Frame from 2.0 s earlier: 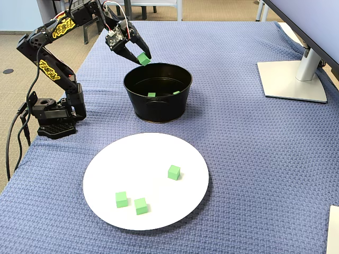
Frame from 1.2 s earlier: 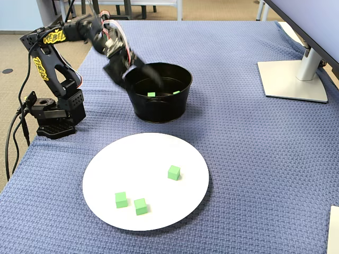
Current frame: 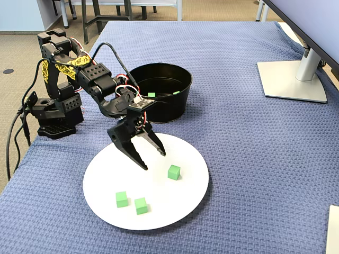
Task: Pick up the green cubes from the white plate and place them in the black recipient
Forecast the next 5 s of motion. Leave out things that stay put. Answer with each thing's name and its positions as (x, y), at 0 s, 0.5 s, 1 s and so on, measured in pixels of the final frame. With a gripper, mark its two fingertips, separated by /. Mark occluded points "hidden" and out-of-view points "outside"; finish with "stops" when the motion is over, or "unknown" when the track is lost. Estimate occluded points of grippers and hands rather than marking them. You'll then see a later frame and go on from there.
small green cube: (174, 173) (174, 173) (174, 173) (174, 173) (174, 173) (174, 173) (173, 173) (170, 158) (167, 127) (168, 107) (170, 92)
gripper: (149, 170)/(161, 162) (168, 167)/(176, 159) (178, 161)/(185, 153) (178, 170)/(185, 162) (176, 176)/(182, 168) (175, 179)/(179, 173) (174, 182)/(176, 179) (171, 174)/(173, 172) (161, 118)/(162, 117) (150, 70)/(151, 69) (152, 67)/(164, 54)

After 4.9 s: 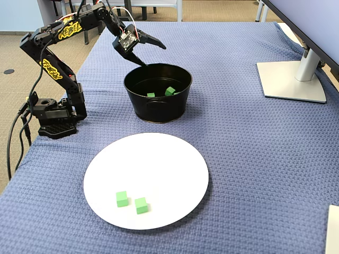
small green cube: (121, 199) (121, 199) (121, 199) (121, 199) (121, 199) (121, 199) (121, 199) (121, 199) (119, 199) (123, 165) (141, 112)
gripper: (151, 65)/(163, 53) (155, 99)/(168, 87) (130, 174)/(146, 167) (126, 179)/(143, 176) (117, 184)/(133, 181) (108, 195)/(124, 192) (111, 206)/(125, 203) (112, 207)/(123, 204) (113, 207)/(117, 206) (112, 183)/(113, 183) (147, 111)/(148, 111)

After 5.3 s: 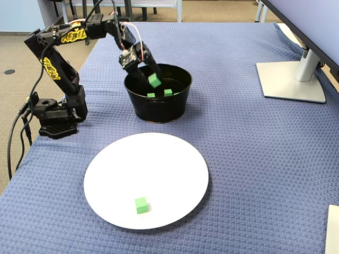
small green cube: (140, 206) (140, 206) (140, 206) (140, 206) (140, 206) (140, 206) (140, 206) (140, 206) (139, 207) (137, 159) (134, 111)
gripper: (155, 83)/(156, 82) (154, 81)/(164, 73) (140, 153)/(154, 146) (131, 195)/(146, 187) (128, 196)/(140, 194) (131, 202)/(143, 199) (130, 208)/(143, 205) (134, 212)/(145, 209) (132, 216)/(141, 213) (130, 211)/(132, 210) (137, 120)/(139, 119)

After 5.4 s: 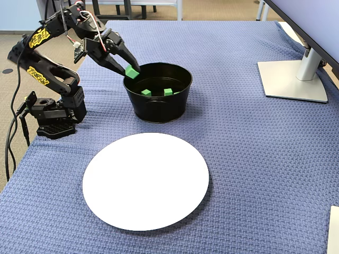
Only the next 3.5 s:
small green cube: (132, 72) (134, 72) (152, 76) hidden hidden hidden hidden hidden
gripper: (134, 77)/(135, 76) (135, 77)/(136, 76) (152, 78)/(154, 77) (143, 69)/(145, 68) (121, 90)/(121, 90) (111, 103)/(111, 103) (110, 110)/(111, 110) (109, 121)/(111, 120)

